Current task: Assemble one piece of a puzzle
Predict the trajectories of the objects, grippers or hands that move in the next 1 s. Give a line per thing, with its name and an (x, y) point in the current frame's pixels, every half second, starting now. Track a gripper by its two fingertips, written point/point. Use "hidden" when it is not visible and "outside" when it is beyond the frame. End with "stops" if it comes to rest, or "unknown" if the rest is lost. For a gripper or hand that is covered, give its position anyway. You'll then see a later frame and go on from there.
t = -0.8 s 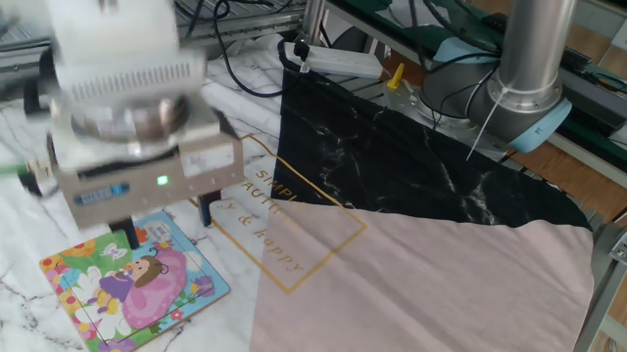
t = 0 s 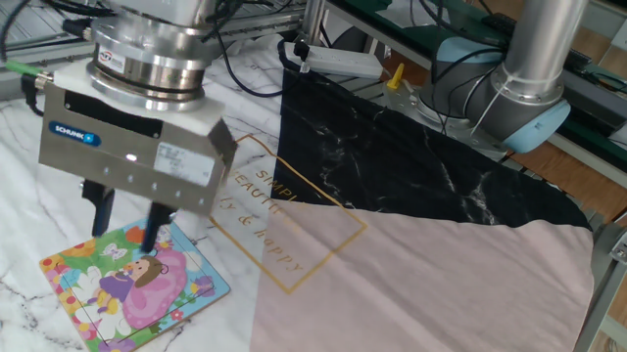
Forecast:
robot gripper: (98, 236)/(146, 251) (96, 259)/(119, 272) (93, 282)/(104, 289)

